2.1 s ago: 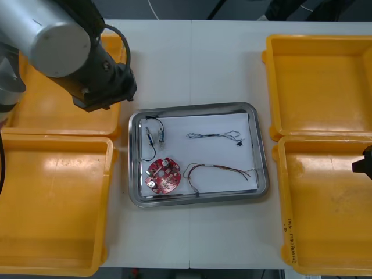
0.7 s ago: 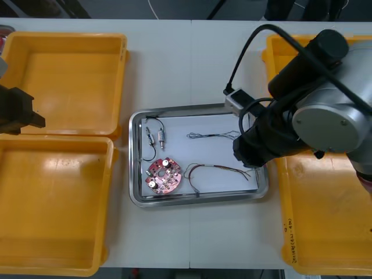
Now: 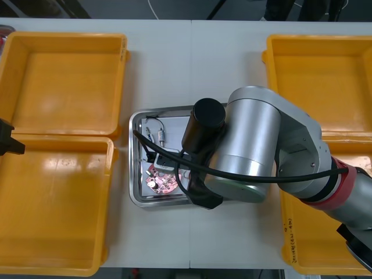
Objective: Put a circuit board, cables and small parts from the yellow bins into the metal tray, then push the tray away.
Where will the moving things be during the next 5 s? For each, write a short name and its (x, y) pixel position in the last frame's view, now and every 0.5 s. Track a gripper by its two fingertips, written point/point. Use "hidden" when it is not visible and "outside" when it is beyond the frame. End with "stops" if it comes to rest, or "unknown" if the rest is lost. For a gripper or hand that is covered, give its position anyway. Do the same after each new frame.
metal tray: (198, 154) (198, 154) (198, 154) (197, 153) (197, 152) (198, 148) (199, 137) (197, 124) (193, 113) (195, 100) (194, 90)
round red circuit board: (163, 176) (163, 176) (163, 176) (163, 175) (163, 173) (164, 168) (166, 156) (164, 142) (162, 130) (164, 118) (164, 107)
thin gray cable: (215, 137) (215, 137) (215, 137) (215, 136) (215, 135) (216, 132) (219, 124) (218, 112) (213, 101) (214, 90) (213, 80)
multicolored wire bundle: hidden hidden hidden (217, 176) (216, 174) (217, 170) (217, 160) (215, 146) (212, 133) (214, 121) (213, 110)
small metal plug with black wire: (150, 144) (150, 144) (150, 144) (150, 143) (150, 141) (151, 137) (155, 125) (154, 112) (151, 102) (152, 91) (153, 81)
small metal plug with black wire: (159, 132) (159, 132) (159, 132) (159, 131) (159, 129) (160, 125) (164, 114) (164, 102) (161, 92) (162, 82) (163, 73)
robot's left gripper: (22, 151)/outside (18, 159)/outside stops
robot's right gripper: (198, 193)/(203, 172) (191, 206)/(192, 185) (199, 208)/(199, 187) (201, 206)/(200, 186) (203, 203)/(202, 189) (202, 195)/(202, 190) (203, 182)/(203, 177) (199, 169)/(200, 164) (197, 157)/(197, 152) (198, 143)/(198, 139) (197, 129)/(197, 125)

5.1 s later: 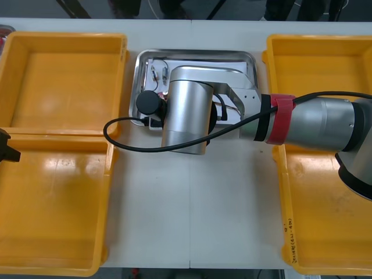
metal tray: (194, 88) (193, 79) (192, 70) (192, 61) (195, 53) (195, 52) stops
round red circuit board: (164, 105) (163, 96) (163, 88) (162, 78) (164, 69) stops
thin gray cable: (213, 78) (212, 71) (212, 63) (211, 54) (212, 45) (212, 44) stops
multicolored wire bundle: (213, 108) (212, 99) (211, 90) (210, 80) (212, 72) (212, 71) stops
small metal plug with black wire: (153, 80) (152, 71) (152, 63) (152, 54) (155, 45) (155, 44) stops
small metal plug with black wire: (163, 71) (162, 63) (162, 55) (162, 46) (164, 37) (165, 36) stops
robot's right gripper: (196, 127)/(196, 123) (194, 118)/(194, 114) (194, 108)/(194, 104) (194, 98)/(194, 94) (195, 89)/(196, 85) (196, 88)/(196, 78) (199, 100)/(200, 83) (205, 104)/(209, 84) (233, 99)/(246, 82) (312, 106)/(333, 96) (361, 137)/outside

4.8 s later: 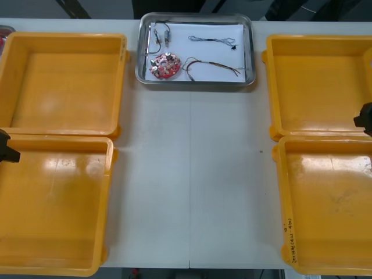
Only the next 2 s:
robot's right gripper: (355, 122)/outside (358, 149)/outside (359, 162)/outside (359, 163)/outside unknown

